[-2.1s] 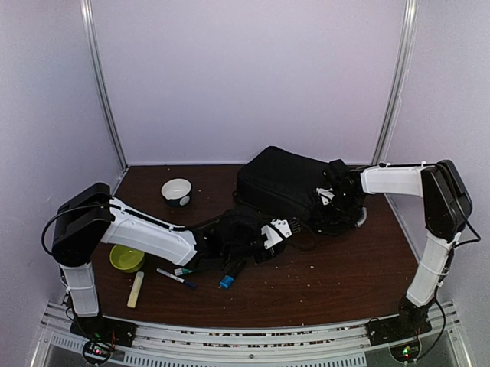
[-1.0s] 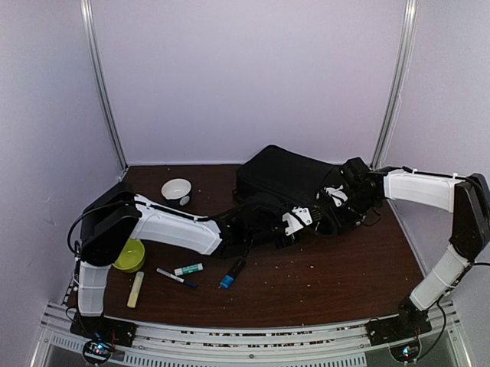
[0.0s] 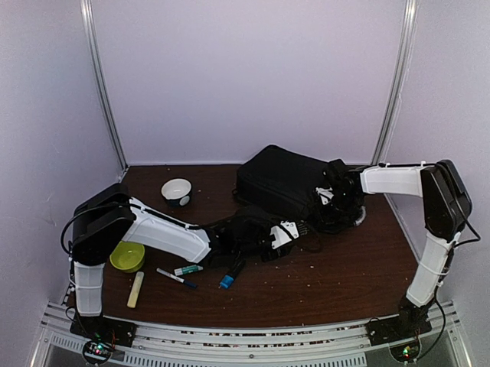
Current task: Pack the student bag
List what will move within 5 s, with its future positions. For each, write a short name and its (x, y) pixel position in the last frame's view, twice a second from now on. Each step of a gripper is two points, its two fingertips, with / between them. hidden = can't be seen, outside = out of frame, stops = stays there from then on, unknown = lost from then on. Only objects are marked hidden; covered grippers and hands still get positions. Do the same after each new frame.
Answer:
robot's left gripper: (286, 226)/(293, 244) (288, 221)/(295, 239) (309, 211)/(313, 231) (302, 222)/(305, 241) (292, 219)/(297, 238) (292, 213)/(298, 233) (309, 207)/(315, 228) (304, 219)/(310, 239) (300, 219)/(307, 239) (297, 219)/(304, 239) (301, 209)/(309, 229)
robot's right gripper: (316, 228)/(319, 228) (323, 225)/(323, 225) (322, 229)/(322, 229) (318, 236)/(327, 232) (312, 237)/(322, 235) (317, 230)/(318, 230) (328, 233)/(328, 233) (318, 232)/(326, 229) (315, 225)/(319, 224) (320, 224)/(320, 224) (331, 228)/(332, 228)

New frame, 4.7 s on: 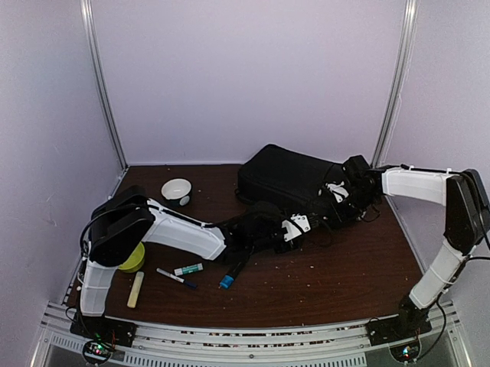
black backpack: (297, 188) (299, 192) (300, 195) (301, 197) (299, 199) (296, 204) (295, 210) (293, 217) stops
robot's left gripper: (297, 215)/(305, 235) (318, 202)/(325, 223) (321, 217)/(325, 237) (326, 224)/(327, 231) (322, 232)/(322, 233) (317, 236)/(317, 237) (306, 237)/(306, 237) (294, 250)/(293, 251) (276, 225)/(282, 248) (334, 242)/(340, 266) (314, 246)/(321, 268)
robot's right gripper: (329, 223)/(329, 223) (332, 231)/(332, 231) (333, 236)/(333, 236) (335, 237)/(336, 237) (338, 239)/(339, 239) (345, 239)/(345, 239) (370, 232)/(370, 232) (374, 222)/(375, 222) (369, 221)/(369, 221) (371, 226)/(382, 217) (364, 221)/(373, 215)

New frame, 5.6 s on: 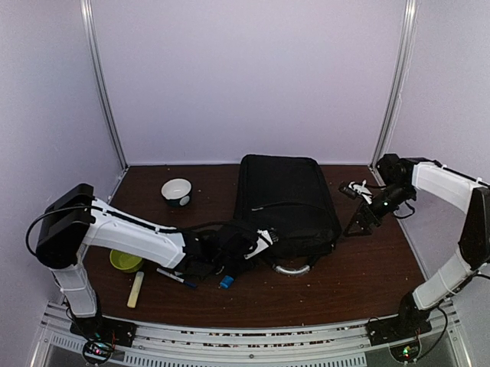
black backpack: (286, 211) (285, 211) (283, 210) (281, 209) (280, 209) (279, 208) (277, 207) (277, 207) (274, 206) stops
robot's left gripper: (245, 235)/(255, 256) (286, 230)/(293, 253) (284, 227)/(291, 249) (280, 220)/(289, 241) (279, 222)/(288, 243) (276, 224)/(286, 244) (275, 224)/(284, 244) (274, 223)/(283, 243) (271, 224)/(280, 244) (270, 219)/(279, 241) (293, 209)/(298, 233)
robot's right gripper: (345, 235)/(352, 222) (340, 254)/(345, 241) (329, 255)/(333, 246) (329, 248)/(331, 244) (325, 254)/(328, 245) (322, 247)/(324, 242) (322, 246)/(324, 242) (320, 252)/(323, 242) (316, 244)/(316, 243) (318, 237)/(318, 237) (321, 238)/(322, 237)

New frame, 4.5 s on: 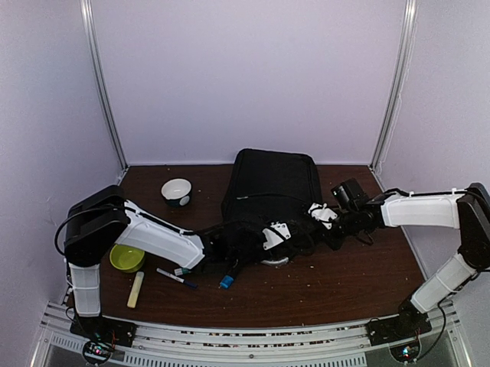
black backpack: (273, 205) (273, 205) (273, 205) (273, 205) (273, 204) (278, 208) (286, 214) (289, 216) stops
robot's left gripper: (269, 220)/(279, 241) (290, 210)/(295, 234) (297, 219)/(300, 242) (296, 229)/(296, 229) (290, 231)/(290, 232) (293, 233)/(293, 234) (321, 242)/(324, 258) (259, 202)/(273, 216) (225, 253)/(239, 264) (226, 268)/(239, 278) (230, 272)/(237, 276)
robot's right gripper: (317, 238)/(318, 237) (321, 238)/(322, 237) (321, 238)/(321, 237) (322, 236)/(322, 236) (329, 226)/(330, 225) (330, 224)/(331, 223) (344, 207)/(350, 198) (326, 199)/(331, 189) (301, 204)/(306, 193) (297, 215)/(301, 199) (300, 207)/(301, 204)

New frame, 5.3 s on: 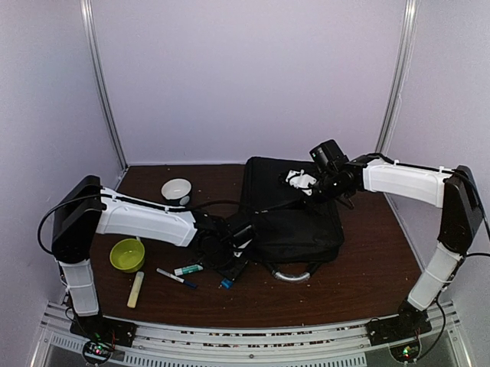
black highlighter with blue cap: (233, 274) (233, 291) (234, 298) (234, 298) (238, 288) (260, 245) (275, 213) hidden hidden hidden (280, 236)
robot's left gripper: (231, 271)/(237, 275) (223, 266)/(231, 271) (216, 283)/(227, 297) (224, 294)/(232, 306) (225, 296)/(229, 304) (251, 246)/(256, 253) (284, 208)/(288, 216) (293, 212)/(296, 220) (295, 202)/(299, 215) (275, 201)/(282, 217) (258, 221)/(264, 231)

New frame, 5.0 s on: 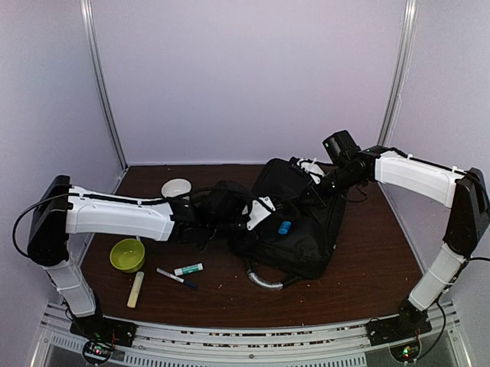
black highlighter with blue cap: (280, 236) (282, 235) (289, 221) (286, 213) hidden (289, 206) stops
green and white glue stick: (188, 269) (188, 269) (188, 269) (188, 269) (188, 269) (188, 269) (188, 269) (191, 267) (206, 241) (269, 192) (286, 214)
white pen with dark blue cap: (176, 278) (176, 278) (176, 278) (176, 278) (176, 278) (176, 278) (176, 279) (170, 287) stops
robot's left gripper: (258, 221)/(264, 231) (280, 237)/(280, 237) (292, 217)/(292, 217) (287, 208)/(287, 208) (285, 202)/(286, 203) (232, 223)/(242, 235) (174, 261)/(184, 274) (182, 271)/(188, 279) (193, 259)/(196, 264) (265, 198)/(269, 200) (287, 221)/(291, 221)

